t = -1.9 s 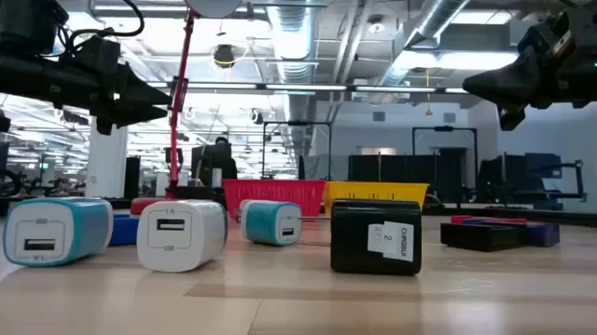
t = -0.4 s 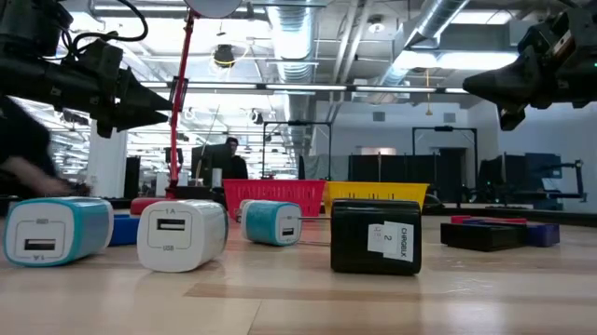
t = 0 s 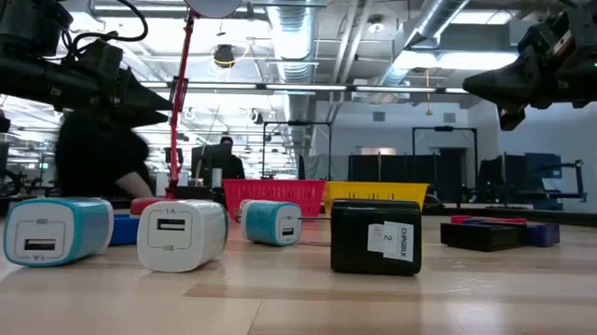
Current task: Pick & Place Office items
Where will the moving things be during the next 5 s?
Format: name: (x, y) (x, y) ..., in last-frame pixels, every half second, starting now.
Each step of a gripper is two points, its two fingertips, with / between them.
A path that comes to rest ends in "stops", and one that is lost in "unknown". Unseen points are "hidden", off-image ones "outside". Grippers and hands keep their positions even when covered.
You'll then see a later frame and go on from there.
robot's left gripper: (167, 118)/(172, 108) (167, 118)/(172, 108) (167, 118)/(172, 108) (167, 118)/(172, 108) (167, 118)/(172, 108) (167, 118)/(172, 108) (167, 118)/(172, 108) (167, 118)/(172, 108) (167, 118)/(172, 108) (168, 123)/(173, 113) (168, 136)/(173, 128)
robot's right gripper: (463, 88)/(462, 90) (463, 88)/(462, 90) (463, 49)/(462, 52) (463, 49)/(462, 52) (468, 31)/(461, 51) (464, 17)/(457, 47) (439, 112)/(454, 119) (455, 182)/(471, 183) (462, 217)/(481, 216) (455, 215)/(477, 215) (453, 209)/(476, 206)

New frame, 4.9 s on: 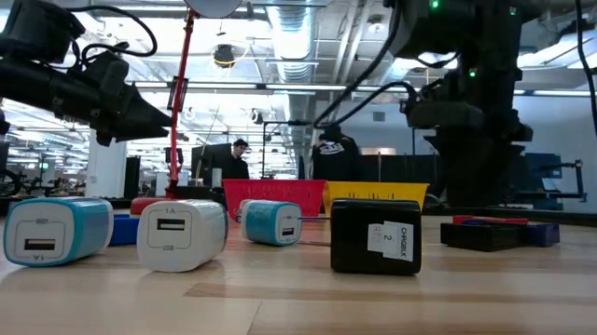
red flat box: (491, 224) (505, 219) (509, 225) (509, 225) (509, 225) (515, 217) (519, 216) (515, 209) (485, 175) (454, 140) (392, 154)
robot's right gripper: (457, 206)/(479, 203) (466, 224)/(487, 217) (473, 229)/(492, 219) (480, 227)/(499, 215) (476, 226)/(496, 214) (486, 236)/(506, 224) (486, 237)/(500, 229) (492, 236)/(497, 232) (496, 238)/(499, 235) (422, 149)/(427, 151) (361, 152)/(366, 154)

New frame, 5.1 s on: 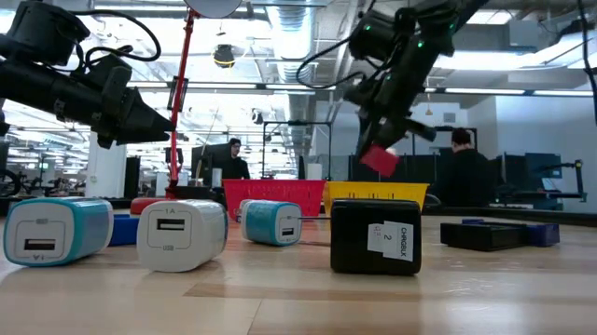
red flat box: (380, 160) (373, 186) hidden hidden hidden hidden hidden hidden hidden hidden hidden
robot's right gripper: (358, 160)/(364, 162) (362, 194)/(368, 195) (364, 205)/(372, 206) (363, 204)/(373, 206) (363, 205)/(372, 205) (362, 204)/(373, 205) (342, 186)/(360, 188) (352, 181)/(363, 181) (361, 193)/(372, 193) (370, 202)/(380, 199) (383, 204)/(394, 200)

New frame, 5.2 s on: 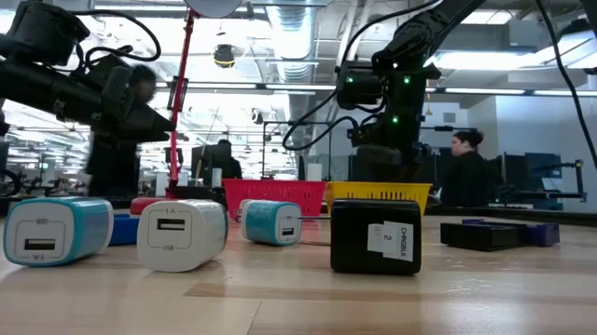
robot's right gripper: (385, 204)/(396, 199) (377, 198)/(388, 194) (399, 162)/(410, 163) (464, 141)/(484, 144) (494, 181)/(531, 186) (469, 219)/(510, 224) (478, 217)/(517, 218) (478, 218)/(517, 219) (479, 224)/(518, 224) (477, 224)/(516, 224) (471, 228)/(513, 230)

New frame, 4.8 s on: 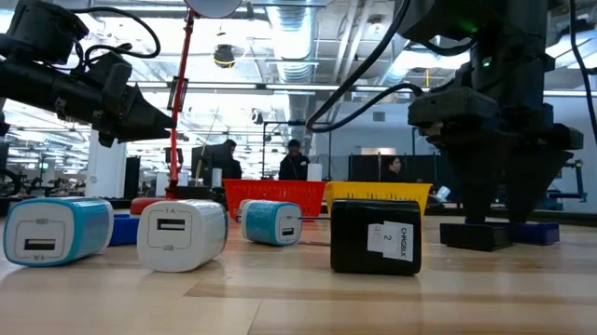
purple flat box: (513, 232) (511, 229) (504, 230) (490, 226) (476, 222) (473, 221) (458, 198) (421, 141) (388, 100) (369, 122) (358, 142)
black flat box: (477, 236) (469, 234) (460, 234) (456, 235) (452, 237) stops
robot's right gripper: (473, 223)/(513, 224) (471, 236)/(515, 241) (476, 238)/(509, 242) (481, 239)/(498, 241) (466, 234)/(487, 237) (449, 219)/(480, 221) (455, 221)/(478, 222) (436, 166)/(441, 168) (378, 98)/(379, 99) (356, 127)/(352, 126) (362, 158)/(356, 157)

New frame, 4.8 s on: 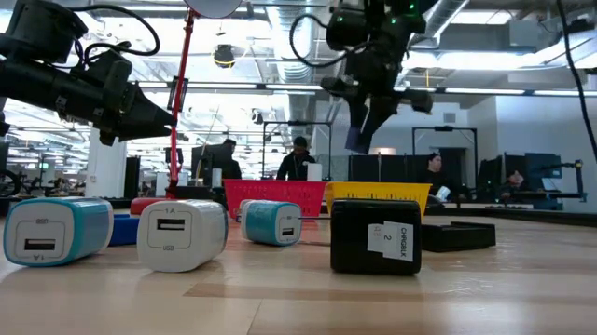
purple flat box: (358, 135) (357, 153) (355, 167) (357, 179) (360, 188) (366, 194) hidden hidden hidden hidden hidden
robot's right gripper: (360, 145)/(354, 143) (358, 167)/(352, 166) (357, 172)/(351, 171) (360, 185)/(354, 183) (368, 187)/(361, 185) (372, 202)/(366, 201) (380, 203)/(371, 202) (380, 203)/(371, 202) (383, 202)/(367, 200) (381, 183)/(361, 180) (367, 193)/(347, 190)

